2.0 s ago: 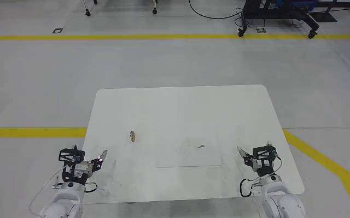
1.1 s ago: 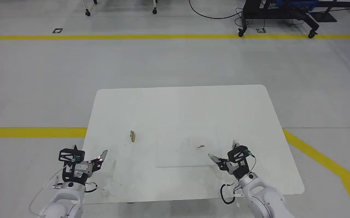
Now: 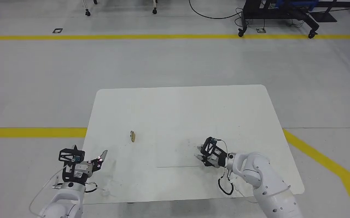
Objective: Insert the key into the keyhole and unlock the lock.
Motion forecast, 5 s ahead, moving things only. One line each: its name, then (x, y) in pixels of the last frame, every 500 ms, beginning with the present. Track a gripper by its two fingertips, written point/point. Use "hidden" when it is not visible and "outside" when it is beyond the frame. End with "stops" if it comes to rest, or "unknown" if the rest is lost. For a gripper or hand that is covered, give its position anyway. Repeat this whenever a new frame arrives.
small metal key: (201, 147) (201, 147) (201, 147) (201, 147) hidden hidden hidden hidden hidden (199, 153) (196, 153)
white sheet of paper: (188, 147) (188, 147) (188, 147) (188, 147) (190, 145) (195, 145) (200, 144) (195, 144) (186, 150) (182, 153) (181, 153)
robot's left gripper: (73, 147)/(109, 152) (73, 147)/(109, 152) (73, 147)/(109, 152) (73, 147)/(109, 152) (73, 147)/(109, 152) (73, 147)/(109, 152) (73, 147)/(109, 152) (73, 147)/(109, 152) (123, 131)/(148, 156) (165, 134)/(182, 162) (170, 135)/(186, 162)
robot's right gripper: (194, 156)/(197, 149) (199, 149)/(199, 149) (197, 153)/(203, 141) (198, 150)/(201, 143) (201, 145)/(201, 145) (204, 149)/(204, 149) (209, 149)/(209, 149) (206, 147)/(206, 147) (196, 154)/(197, 153) (198, 155)/(199, 155) (194, 155)/(194, 154)

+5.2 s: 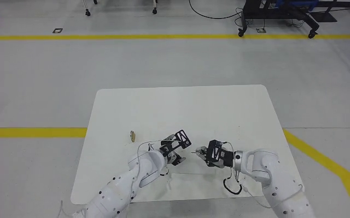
small metal key: (195, 153) (203, 152) (203, 146) (196, 144) (194, 144) (193, 144) (192, 145) (192, 147) stops
robot's left gripper: (170, 135)/(186, 161) (173, 128)/(192, 155) (173, 131)/(180, 160) (187, 135)/(190, 156) (189, 139)/(192, 151) (190, 140)/(192, 149) (191, 144)/(191, 144) (191, 146)/(191, 147) (191, 149)/(191, 149) (189, 149)/(189, 150) (173, 136)/(176, 165)
robot's right gripper: (195, 154)/(195, 153) (203, 153)/(203, 152) (205, 146)/(205, 146) (199, 144)/(199, 143) (197, 143)/(197, 143) (195, 143)/(195, 143) (194, 144)/(194, 144) (192, 150)/(193, 148) (190, 155)/(190, 155) (190, 156)/(190, 156) (195, 151)/(195, 151)

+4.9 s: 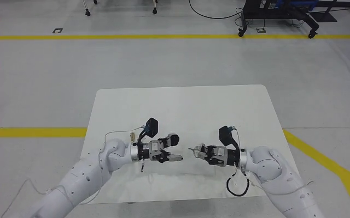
small metal key: (192, 149) (197, 147) (197, 147) (197, 147) (197, 147) (197, 147) (197, 147) (199, 142) (203, 135) (201, 135) (192, 140)
brass padlock: (132, 136) hidden (132, 136) (132, 136) (134, 136) (148, 139) (167, 144) (178, 138) (190, 135) (190, 133) (191, 130)
robot's left gripper: (178, 138)/(181, 161) (138, 135)/(159, 159) (115, 135)/(140, 146) (126, 131)/(142, 136) (135, 133)/(135, 133) (151, 132)/(152, 132) (167, 143)/(168, 144) (173, 131)/(173, 131) (189, 129)/(189, 129) (189, 130)/(189, 130) (188, 126)/(188, 126)
robot's right gripper: (193, 153)/(193, 153) (196, 151)/(196, 150) (196, 151)/(196, 150) (196, 151)/(196, 150) (196, 151)/(196, 150) (196, 151)/(196, 150) (196, 151)/(196, 150) (198, 147)/(198, 147) (203, 137)/(203, 137) (198, 142)/(198, 142) (188, 147)/(188, 147)

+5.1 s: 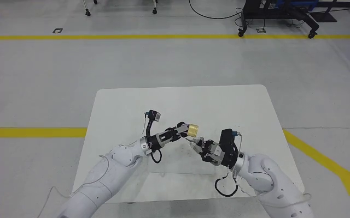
small metal key: (190, 141) (196, 130) (211, 119) (200, 123) (194, 135) (211, 129) (212, 128) (200, 136) (206, 132) (207, 129) (203, 131)
brass padlock: (191, 130) (190, 128) (189, 131) (194, 137) (189, 141) (180, 135) (174, 124) (185, 117) (188, 117) (188, 117) (189, 119)
robot's left gripper: (188, 126)/(188, 126) (189, 128)/(189, 128) (188, 131)/(188, 131) (192, 136)/(192, 136) (192, 134)/(192, 134) (182, 127)/(182, 127) (176, 116)/(176, 116) (187, 112)/(187, 111) (190, 111)/(190, 111) stops
robot's right gripper: (189, 144)/(189, 144) (194, 132)/(195, 132) (209, 122)/(209, 122) (199, 126)/(199, 126) (194, 138)/(194, 138) (210, 133)/(210, 133) (211, 132)/(211, 132) (199, 139)/(199, 139) (206, 135)/(206, 135) (210, 131)/(210, 131) (200, 131)/(200, 131)

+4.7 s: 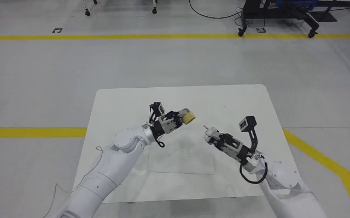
small metal key: (207, 128) (200, 132) stops
brass padlock: (188, 117) (190, 121) (191, 124) (192, 126) stops
robot's left gripper: (190, 111)/(190, 111) (191, 115)/(191, 115) (194, 120)/(194, 120) (194, 122)/(194, 121) (193, 123)/(193, 122) stops
robot's right gripper: (206, 130)/(206, 130) (199, 134)/(199, 134) (198, 135)/(198, 136) (197, 137)/(197, 137) (197, 137)/(197, 137) (196, 136)/(196, 137) (197, 135)/(197, 135) stops

